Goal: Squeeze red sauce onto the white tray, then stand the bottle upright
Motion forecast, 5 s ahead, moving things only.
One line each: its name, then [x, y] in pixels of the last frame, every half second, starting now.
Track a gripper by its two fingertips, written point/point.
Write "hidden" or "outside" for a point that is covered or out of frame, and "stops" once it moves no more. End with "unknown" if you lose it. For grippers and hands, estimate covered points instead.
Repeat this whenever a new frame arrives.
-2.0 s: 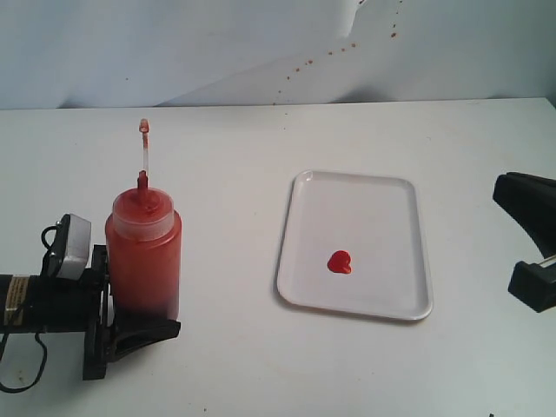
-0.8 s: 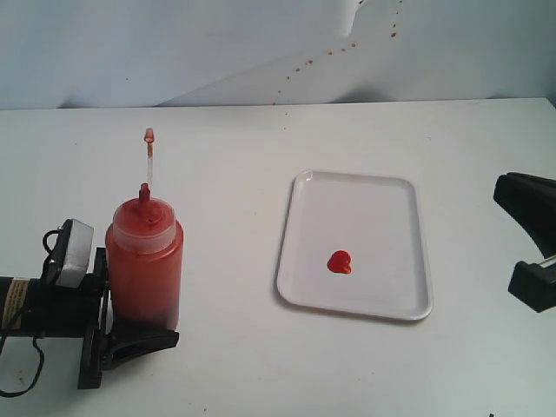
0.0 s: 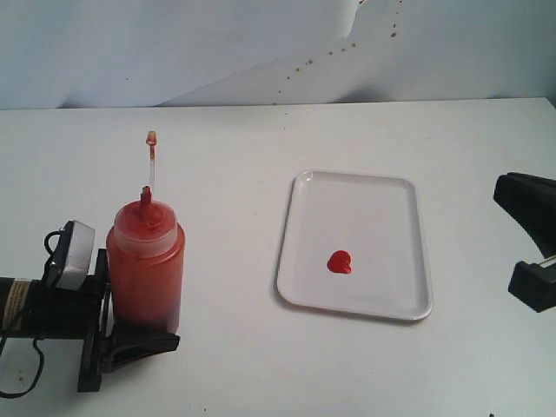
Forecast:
robot's left gripper: [178, 288]/[179, 338] [184, 293]/[184, 345] [184, 293]/[184, 345] [184, 293]/[184, 345] [184, 293]/[184, 345] [184, 293]/[184, 345] [184, 293]/[184, 345] [184, 292]/[185, 344] [184, 289]/[186, 339] [184, 285]/[186, 335] [183, 277]/[188, 331]
robot's right gripper: [501, 184]/[501, 184] [501, 184]/[501, 184] [501, 184]/[501, 184] [501, 184]/[501, 184] [493, 180]/[493, 180] [372, 236]/[387, 223] [289, 284]/[334, 231] [179, 293]/[225, 233] [109, 293]/[157, 233] [109, 273]/[149, 228] [110, 273]/[150, 228]

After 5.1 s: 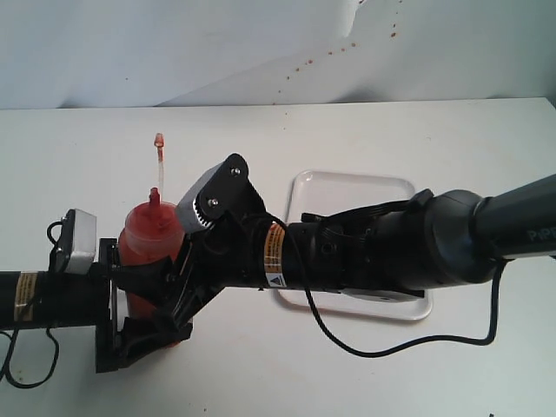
red sauce squeeze bottle: [156, 275] [158, 277] [166, 286] [165, 291] [161, 295] stops
robot's left gripper: [180, 261]/[191, 324] [179, 259]/[193, 320] [152, 258]/[155, 330] [79, 233]/[97, 287] [79, 233]/[97, 286] [79, 233]/[97, 285] [79, 232]/[97, 284] [76, 230]/[97, 272] [54, 184]/[83, 220] [75, 179]/[80, 189] [53, 174]/[53, 174]
robot's right gripper: [114, 277]/[153, 232] [116, 278]/[155, 233] [127, 289]/[164, 243] [116, 295]/[152, 245] [122, 297]/[158, 248] [108, 295]/[163, 221] [88, 265]/[154, 192] [249, 138]/[272, 121] [412, 89]/[412, 89] [469, 109]/[469, 109] [471, 106]/[471, 106]

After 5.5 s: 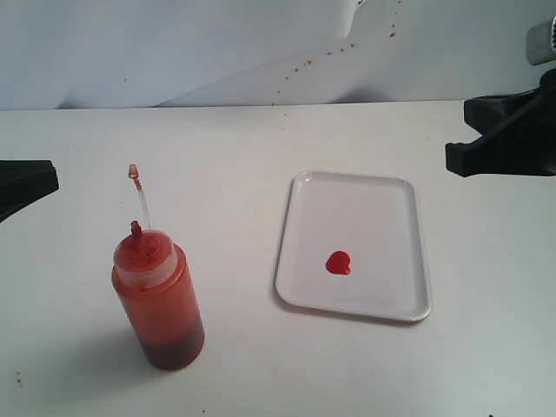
robot's left gripper: [53, 175]/[53, 175] outside outside outside outside outside outside outside outside stops

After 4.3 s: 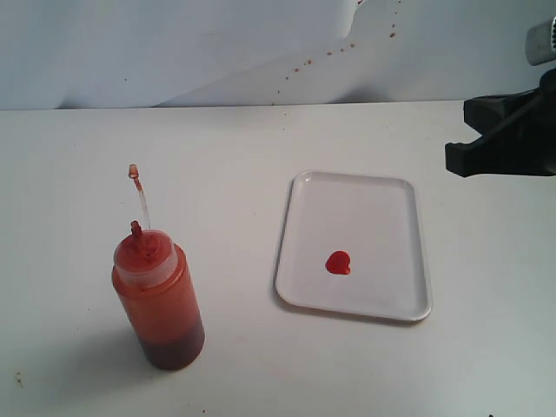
robot's right gripper: [471, 106]/[471, 106] [471, 106]/[471, 106] [475, 101]/[475, 101] outside outside outside outside outside outside stops

